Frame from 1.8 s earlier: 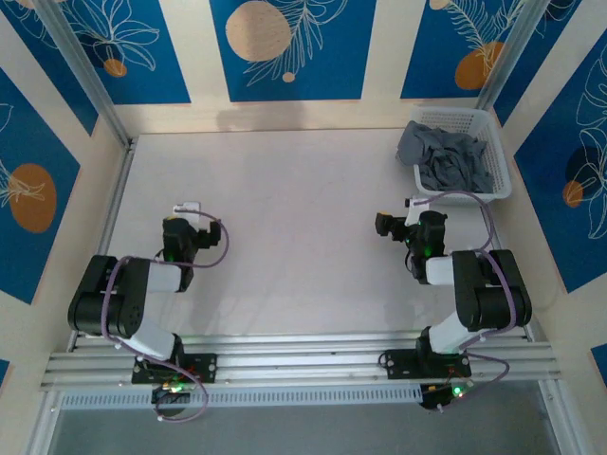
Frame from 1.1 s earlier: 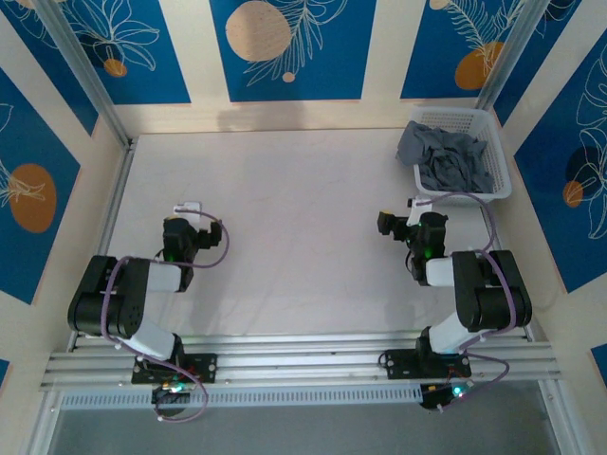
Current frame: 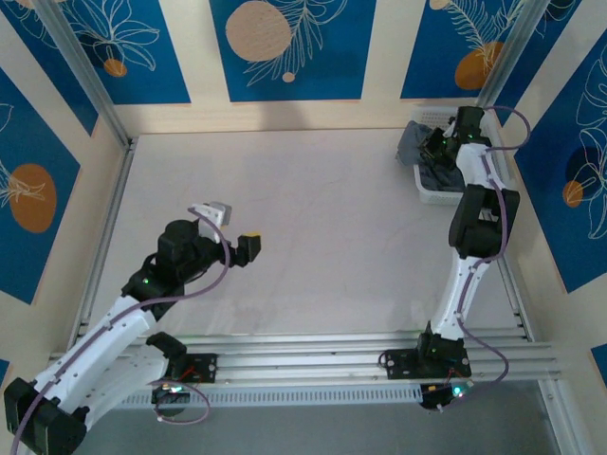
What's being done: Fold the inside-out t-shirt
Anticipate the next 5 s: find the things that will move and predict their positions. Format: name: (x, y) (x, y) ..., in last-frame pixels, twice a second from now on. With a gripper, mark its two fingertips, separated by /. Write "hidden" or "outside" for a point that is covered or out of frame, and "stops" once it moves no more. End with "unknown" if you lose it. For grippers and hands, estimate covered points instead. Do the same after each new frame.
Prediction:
grey t-shirt: (442, 158) (429, 123) (304, 220) (272, 245) (269, 246) (273, 243) (275, 237) (277, 232) (279, 227) stops
robot's left gripper: (228, 222)/(259, 234) (235, 213)/(266, 224) (230, 211)/(262, 221) (258, 255)/(287, 271) (255, 232)/(278, 242) (263, 226)/(263, 226) (153, 134)/(153, 134) (176, 99)/(176, 99) (185, 88)/(214, 87) (247, 141)/(275, 169) (285, 266)/(291, 307)
robot's right gripper: (422, 146)/(425, 148) (415, 43)/(416, 43) (342, 79)/(356, 77) (347, 200)/(370, 203) (317, 205)/(329, 206) (332, 194)/(332, 194) (447, 135)/(448, 135) (500, 58)/(500, 58) (407, 64)/(429, 72) (375, 148)/(398, 152) (346, 295)/(366, 305)

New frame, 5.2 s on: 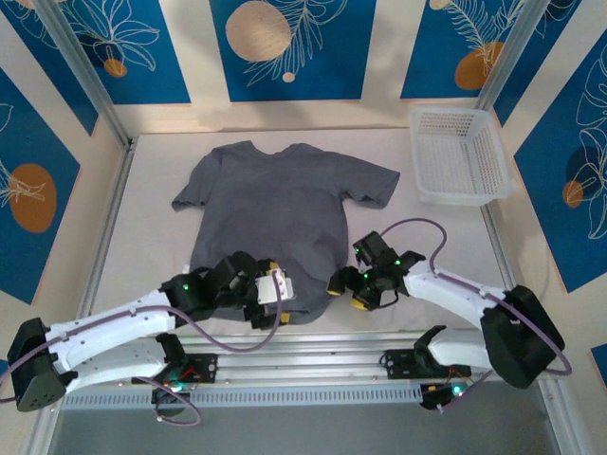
grey t-shirt: (276, 226) (279, 223) (282, 221) (285, 218) (293, 218) (302, 217) (305, 210) (306, 201) (308, 199) (311, 201) (315, 204)
robot's left gripper: (281, 274)/(287, 312) (289, 267)/(300, 304) (276, 250)/(298, 276) (263, 247)/(263, 248) (294, 227)/(295, 227) (304, 211)/(304, 211) (314, 167)/(314, 167) (341, 148)/(341, 148) (345, 150)/(345, 150) (351, 178)/(351, 178) (344, 168)/(344, 168)
robot's right gripper: (332, 290)/(352, 301) (331, 277)/(331, 278) (334, 245)/(334, 245) (373, 234)/(373, 235) (317, 248)/(328, 241) (298, 220)/(298, 220) (292, 207)/(292, 207) (275, 211)/(275, 211) (273, 187)/(273, 187) (281, 215)/(308, 206) (284, 226)/(290, 223)

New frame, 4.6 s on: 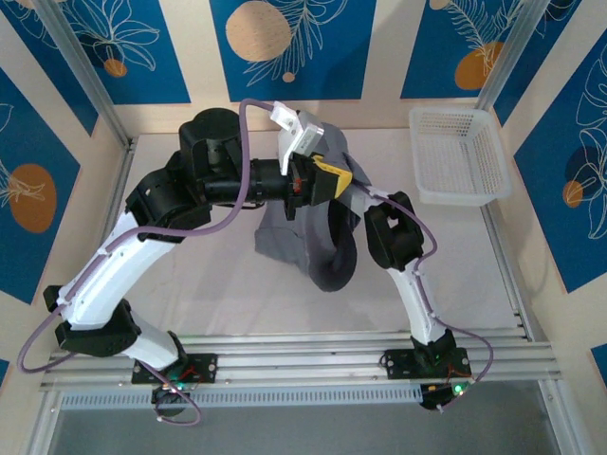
grey t-shirt: (312, 202) (316, 205) (320, 208) (330, 198) (326, 212) (317, 228) (312, 232) (311, 242) (316, 244) stops
robot's left gripper: (350, 178)/(351, 178) (332, 156)/(332, 156) (227, 159)/(227, 158) (232, 197)/(250, 190) (258, 142)/(274, 146) (308, 188)/(310, 189) (296, 181)/(296, 181) (275, 163)/(286, 161) (293, 185)/(297, 186) (289, 173)/(289, 173) (312, 188)/(318, 201)
robot's right gripper: (282, 220)/(309, 210) (286, 228)/(286, 228) (288, 222)/(288, 222) (297, 203)/(298, 203) (289, 213)/(289, 213) (284, 244)/(284, 244) (279, 246)/(279, 246) (285, 264)/(285, 264) stops

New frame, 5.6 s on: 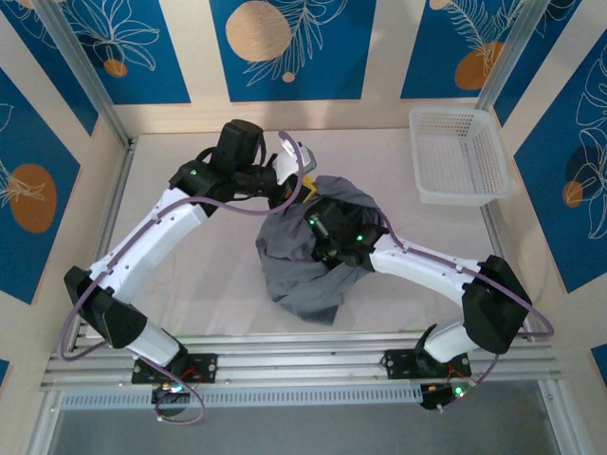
grey t-shirt: (313, 245) (303, 237) (303, 244) (312, 242) (320, 235) (315, 237) (308, 234) (286, 202) (269, 202) (268, 213) (282, 203)
robot's left gripper: (315, 190)/(315, 190) (288, 150)/(288, 150) (267, 166)/(267, 166) (230, 221)/(235, 220) (293, 199)/(313, 208) (317, 214)/(318, 214) (306, 187)/(307, 187) (291, 120)/(291, 119) (257, 122)/(258, 122) (280, 128)/(281, 128) (248, 137)/(249, 137)
robot's right gripper: (284, 264)/(284, 264) (283, 266)/(283, 266) (287, 255)/(287, 255) (353, 184)/(354, 184) (341, 179)/(341, 179) (365, 182)/(366, 182) (356, 205)/(369, 208) (317, 204)/(317, 204) (365, 171)/(365, 171) (292, 209)/(308, 202) (315, 183)/(315, 183)

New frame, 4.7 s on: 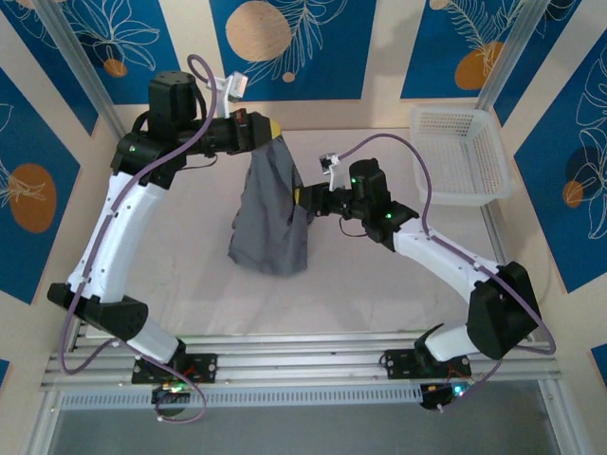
grey t-shirt: (270, 213) (289, 196) (363, 240) (354, 246) (346, 253) (343, 260) (344, 259) (345, 259) (346, 259) (347, 259) (341, 254)
robot's left gripper: (279, 130)/(280, 130) (242, 154)/(246, 153) (269, 203)/(280, 199) (314, 208)/(326, 190) (318, 204)/(319, 204) (294, 234)/(312, 230) (309, 257)/(326, 252) (312, 259)/(312, 259) (277, 250)/(290, 247) (301, 245)/(315, 241) (302, 213)/(302, 213)
robot's right gripper: (295, 192)/(300, 191) (347, 158)/(347, 158) (338, 168)/(338, 168) (328, 190)/(328, 190) (342, 220)/(342, 220) (363, 267)/(369, 271) (341, 237)/(366, 236) (339, 242)/(340, 242) (334, 223)/(334, 224) (327, 224)/(327, 224) (335, 242)/(338, 244)

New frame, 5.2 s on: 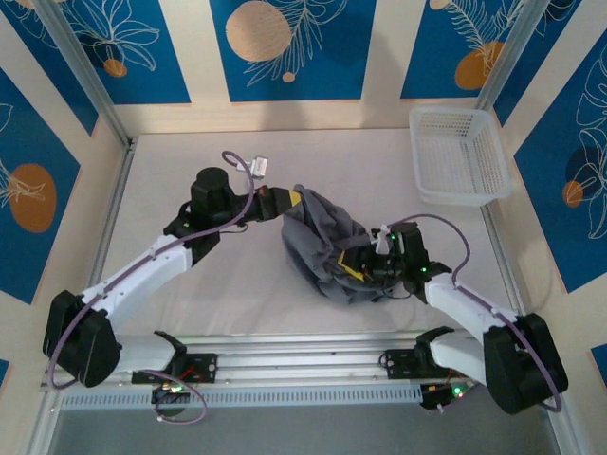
grey t-shirt: (335, 250) (339, 261) (339, 260) (344, 255) (345, 257) (345, 256) (346, 258) (341, 260) stops
robot's left gripper: (300, 199)/(300, 199) (306, 222)/(306, 222) (291, 218)/(295, 218) (283, 225)/(292, 231) (308, 228)/(318, 233) (313, 229)/(313, 229) (312, 220)/(312, 220) (308, 217)/(308, 217) (301, 214)/(301, 214) (279, 206)/(287, 203) (293, 228)/(308, 240)
robot's right gripper: (339, 259)/(346, 265) (312, 230)/(325, 218) (312, 222)/(312, 221) (331, 211)/(331, 211) (327, 216)/(327, 216) (328, 215)/(328, 215) (336, 215)/(341, 216) (330, 233)/(339, 227) (319, 218)/(319, 218) (320, 212)/(320, 212) (317, 213)/(317, 213)

